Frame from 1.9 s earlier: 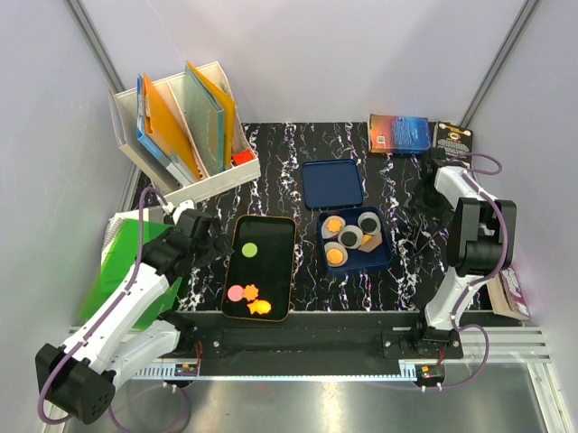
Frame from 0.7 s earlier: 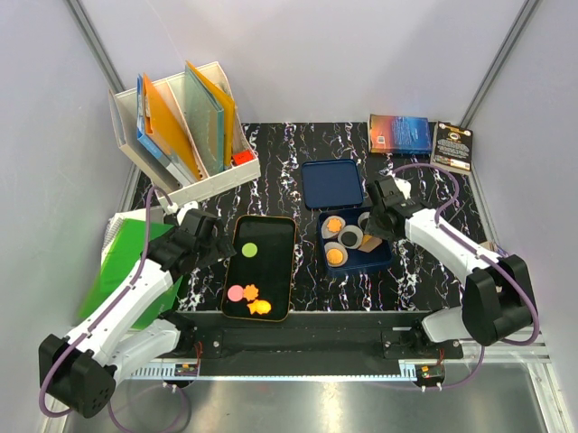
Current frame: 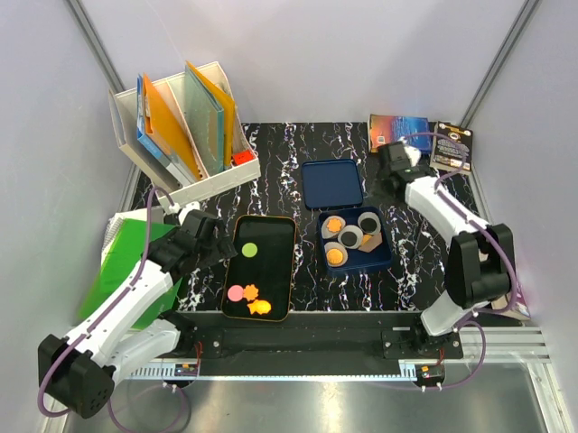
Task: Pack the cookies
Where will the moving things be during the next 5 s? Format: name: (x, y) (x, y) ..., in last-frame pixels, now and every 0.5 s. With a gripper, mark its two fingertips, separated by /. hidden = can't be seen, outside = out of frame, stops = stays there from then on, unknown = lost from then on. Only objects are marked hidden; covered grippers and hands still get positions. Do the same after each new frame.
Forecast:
blue tin lid: (332, 184) (330, 184) (328, 184) (319, 183) (317, 183) (315, 183) (315, 183) (317, 181) (320, 177) (321, 165) (325, 202)
robot's left gripper: (202, 262)/(232, 251) (203, 262)/(234, 252) (205, 263)/(235, 253) (206, 262)/(236, 252) (205, 263)/(235, 253) (205, 263)/(235, 253) (206, 263)/(236, 254) (206, 263)/(236, 254) (206, 263)/(236, 253) (205, 259)/(235, 248) (239, 213)/(264, 205)
robot's right gripper: (373, 196)/(386, 202) (363, 172)/(377, 177) (360, 183)/(373, 187) (349, 183)/(362, 186) (350, 182)/(363, 185) (336, 179)/(349, 182) (337, 188)/(348, 189) (347, 189)/(347, 189) (350, 178)/(350, 178) (353, 170)/(353, 170) (360, 201)/(360, 201)

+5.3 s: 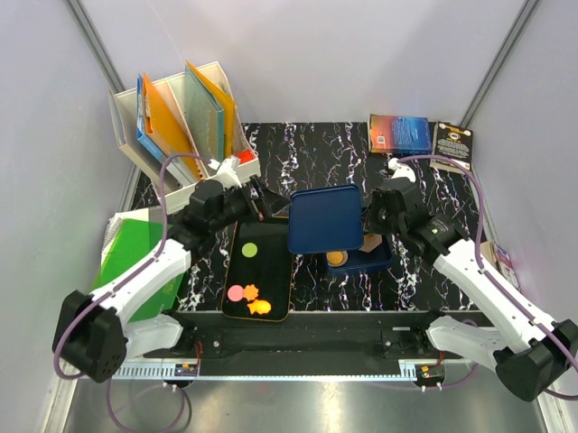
blue tin lid: (326, 218) (323, 221) (323, 225) (317, 225) (310, 212) (303, 198) (295, 190) (283, 203) (289, 206) (289, 207) (285, 210)
robot's left gripper: (272, 206)/(290, 201) (287, 208)/(301, 204) (289, 215)/(302, 209) (288, 220)/(302, 214) (299, 211)/(300, 210) (298, 213)/(298, 213) (287, 176)/(289, 177) (288, 199)/(290, 201) (299, 206)/(300, 207) stops
robot's right gripper: (361, 219)/(361, 219) (358, 222)/(358, 222) (357, 225)/(357, 225) (354, 222)/(354, 222) (351, 222)/(351, 222) (343, 217)/(364, 221) (345, 204)/(370, 211) (333, 184)/(357, 191) (319, 187)/(342, 193) (314, 190)/(323, 192) (307, 194)/(315, 196)

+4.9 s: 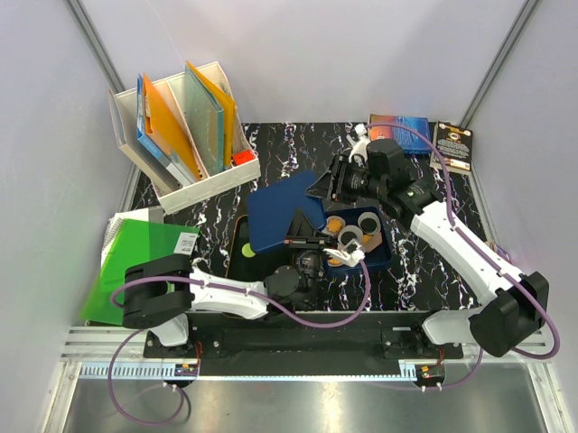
blue tin lid: (285, 210) (290, 207) (307, 195) (338, 184) (364, 190) (366, 200) (359, 198) (354, 196) (355, 197) (350, 194) (347, 194)
robot's left gripper: (300, 210)/(301, 211) (299, 211)/(300, 213) (288, 203)/(301, 218) (261, 211)/(277, 227) (245, 214)/(267, 227) (231, 209)/(263, 218) (226, 205)/(262, 210) (224, 134)/(253, 137) (236, 61)/(280, 54) (265, 175)/(284, 165) (297, 191)/(298, 182)
robot's right gripper: (307, 193)/(315, 196) (303, 198)/(306, 199) (332, 183)/(333, 183) (364, 170)/(365, 171) (385, 185)/(387, 185) (378, 192)/(379, 193) (370, 190)/(371, 191) (377, 188)/(379, 189) (376, 189)/(378, 190) (372, 185)/(373, 186) (368, 186)/(369, 187)

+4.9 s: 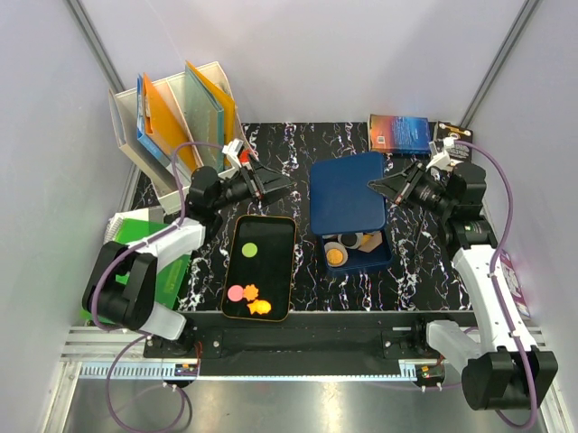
blue tin lid: (348, 194) (343, 192) (341, 195) (340, 201) (335, 214) (330, 222) (331, 225) (336, 231) (338, 235) (330, 216) (331, 216)
blue cookie tin: (355, 241) (355, 241) (355, 241) (355, 241) (355, 241) (355, 241) (355, 241) (354, 241) (352, 241) (342, 234) (341, 234)
robot's left gripper: (291, 190)/(295, 180) (314, 208)/(314, 198) (319, 207)/(319, 202) (320, 207)/(319, 206) (320, 217)/(320, 216) (316, 225)/(316, 224) (318, 225)/(319, 225) (325, 235)/(326, 234) (325, 239)/(326, 238) (322, 216)/(323, 216) (320, 215)/(321, 214)
robot's right gripper: (370, 186)/(371, 187) (365, 184)/(366, 185) (362, 190)/(363, 191) (362, 191)/(364, 193) (372, 194)/(383, 202) (390, 201)/(400, 208) (395, 231)/(401, 237) (390, 243)/(395, 248) (385, 244)/(390, 249) stops

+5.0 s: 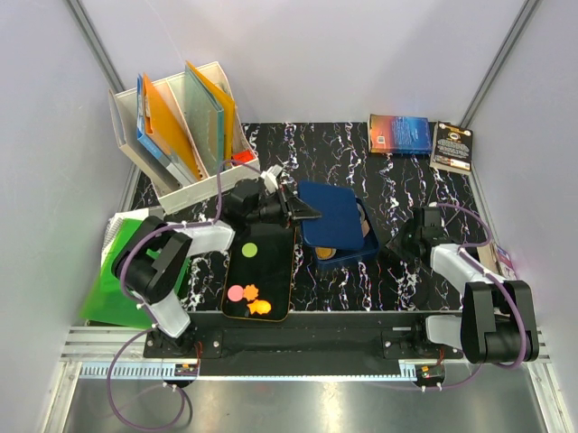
blue tin lid: (331, 216) (335, 228) (335, 232) (337, 231) (336, 233) (335, 235) (334, 235) (333, 236) (331, 236) (327, 239) (322, 236)
blue cookie tin: (341, 234) (341, 234) (341, 234) (340, 234) (332, 237) (323, 239) stops
robot's left gripper: (320, 216)/(321, 215) (323, 226)/(323, 225) (320, 239)/(323, 233) (316, 240)/(322, 236) (303, 248)/(318, 243) (292, 246)/(309, 243) (277, 236)/(294, 234) (266, 235)/(266, 235) (269, 240)/(269, 240) (283, 242)/(283, 242) (288, 244)/(288, 244)
robot's right gripper: (383, 246)/(388, 251) (381, 245)/(386, 250) (380, 245)/(385, 250) (380, 245)/(385, 250) (380, 244)/(385, 250) (380, 244)/(385, 249) (380, 244)/(385, 249) (381, 229)/(384, 231) (368, 232)/(370, 234) (356, 234)/(357, 235) (353, 236)/(355, 237)

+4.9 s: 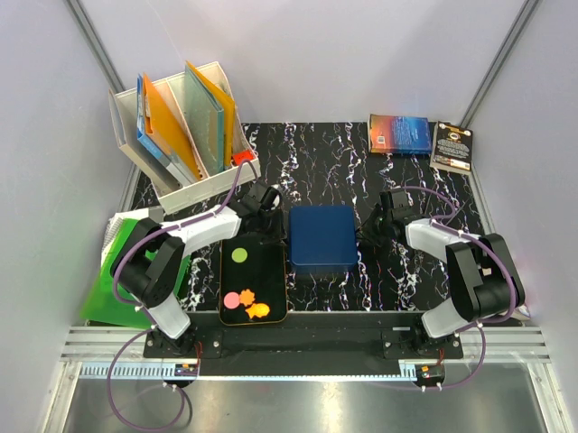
blue tin lid: (322, 235) (322, 236) (322, 236) (322, 236) (322, 236) (319, 232) (318, 231) (318, 231) (318, 231) (314, 228) (313, 227)
blue cookie tin: (322, 239) (322, 240) (322, 240) (322, 240) (322, 239) (319, 236) (318, 235) (318, 235) (318, 234) (314, 232) (313, 231)
robot's left gripper: (288, 244)/(288, 244) (288, 247)/(288, 247) (284, 243)/(287, 243) (274, 236)/(277, 235) (272, 241)/(275, 240) (272, 242)/(275, 241) (270, 241)/(273, 240) (267, 226)/(270, 225) (268, 224)/(272, 223) (284, 217)/(290, 215) (296, 214)/(297, 213)
robot's right gripper: (353, 235)/(355, 237) (352, 236)/(355, 238) (355, 235)/(359, 237) (363, 243)/(363, 243) (351, 275)/(351, 275) (344, 264)/(344, 264) (343, 245)/(343, 245) (322, 227)/(322, 227) (315, 208)/(315, 208) (311, 202)/(311, 202) (311, 202)/(311, 202)

